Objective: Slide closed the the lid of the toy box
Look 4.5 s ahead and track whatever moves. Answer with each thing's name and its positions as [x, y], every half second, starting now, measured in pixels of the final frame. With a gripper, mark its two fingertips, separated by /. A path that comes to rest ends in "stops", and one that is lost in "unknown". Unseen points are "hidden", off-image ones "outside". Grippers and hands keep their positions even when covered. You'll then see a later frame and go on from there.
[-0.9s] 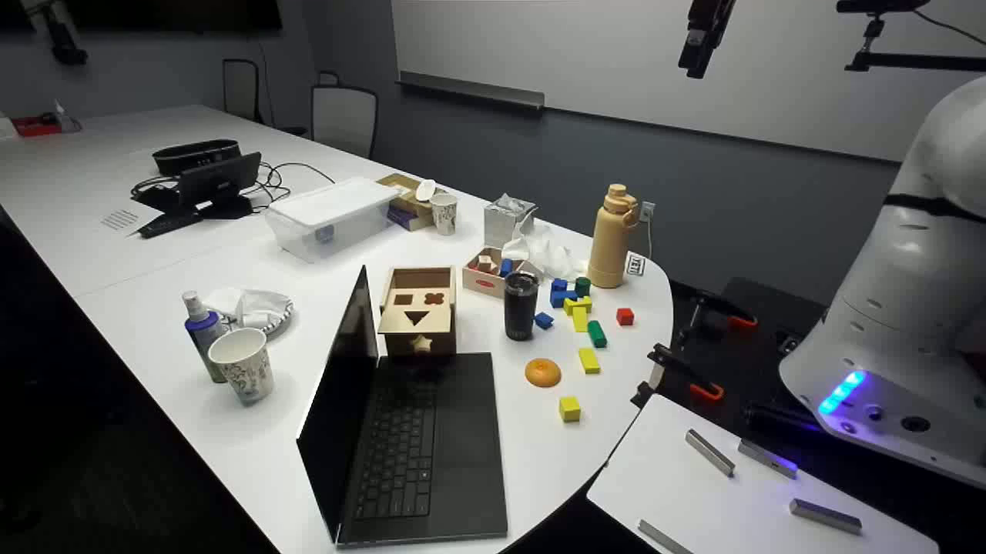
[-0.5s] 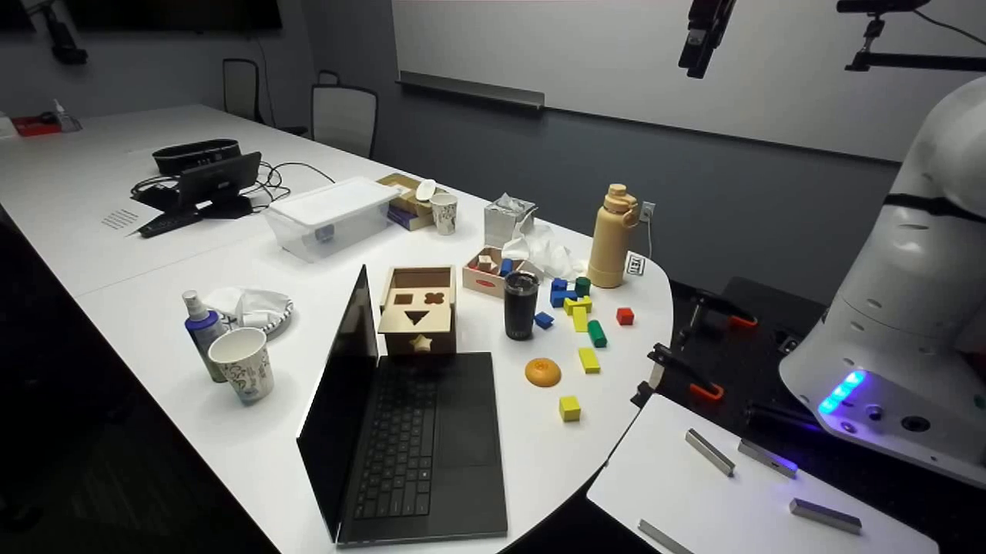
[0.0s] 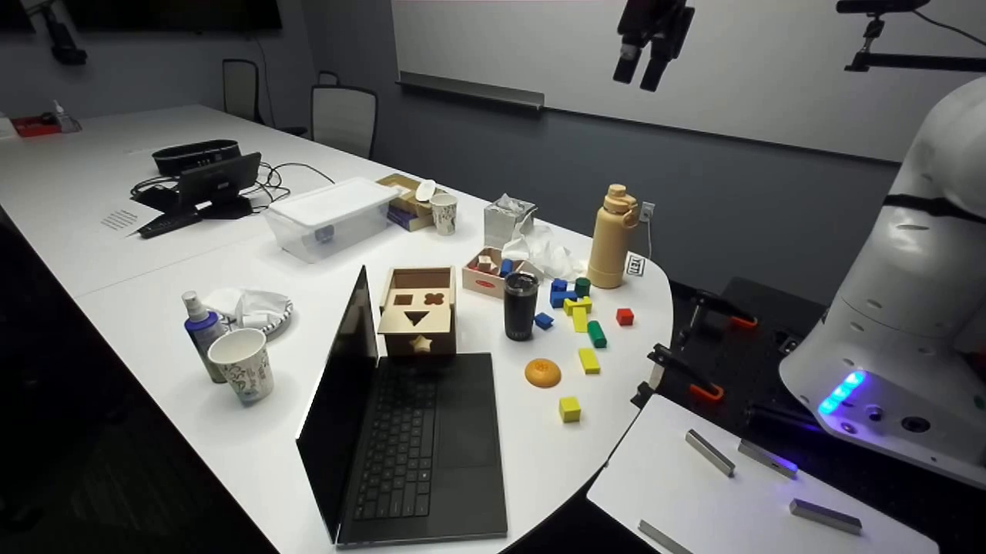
gripper: [644, 89]/[621, 82] [559, 161]/[514, 168] [503, 241]/[453, 252] [475, 302]/[425, 317] [459, 330]/[409, 348] [455, 344]/[406, 362] [448, 337]/[401, 354] [449, 330]/[403, 345] [447, 316]/[403, 330] [447, 310]/[403, 323]

